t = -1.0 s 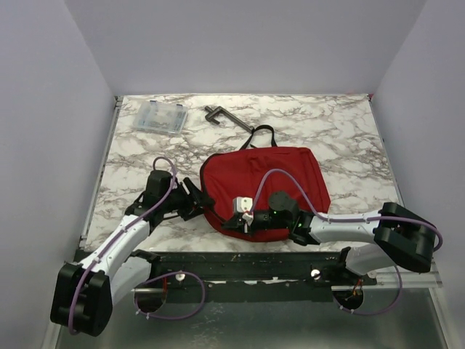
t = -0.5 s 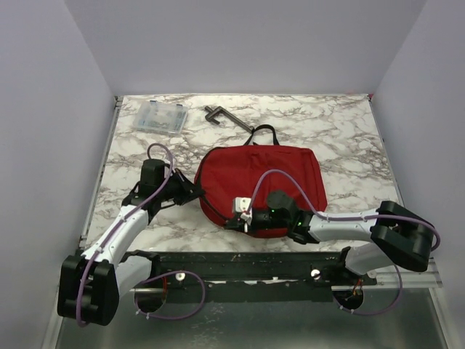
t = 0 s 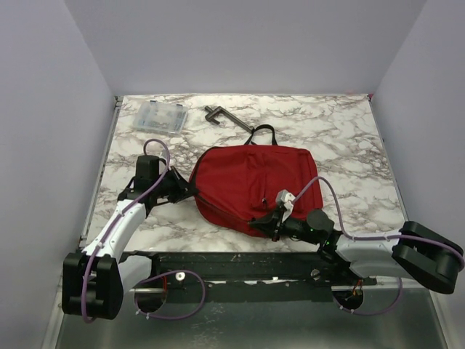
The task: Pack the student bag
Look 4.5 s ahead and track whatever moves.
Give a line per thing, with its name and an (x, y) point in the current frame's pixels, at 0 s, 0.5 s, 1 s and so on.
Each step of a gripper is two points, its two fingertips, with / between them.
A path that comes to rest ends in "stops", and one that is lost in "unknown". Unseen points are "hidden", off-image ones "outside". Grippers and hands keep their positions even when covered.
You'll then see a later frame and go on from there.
red backpack: (256, 188) (256, 187) (255, 186) (229, 177) (181, 173) (191, 169) (215, 168) (214, 175) (214, 181) (214, 185)
robot's left gripper: (197, 190)/(197, 190) (187, 188)/(201, 179) (200, 178)/(201, 178) (193, 137)/(193, 137) (174, 119)/(174, 119) (196, 117)/(196, 117) (205, 118)/(205, 118) (157, 161)/(158, 161) (135, 148)/(158, 138) (143, 114)/(168, 121)
robot's right gripper: (250, 222)/(250, 222) (242, 214)/(255, 196) (242, 192)/(263, 182) (239, 170)/(262, 157) (237, 171)/(259, 157) (223, 175)/(241, 160) (238, 166)/(260, 152) (236, 171)/(257, 158) (272, 147)/(300, 141) (325, 127)/(355, 126)

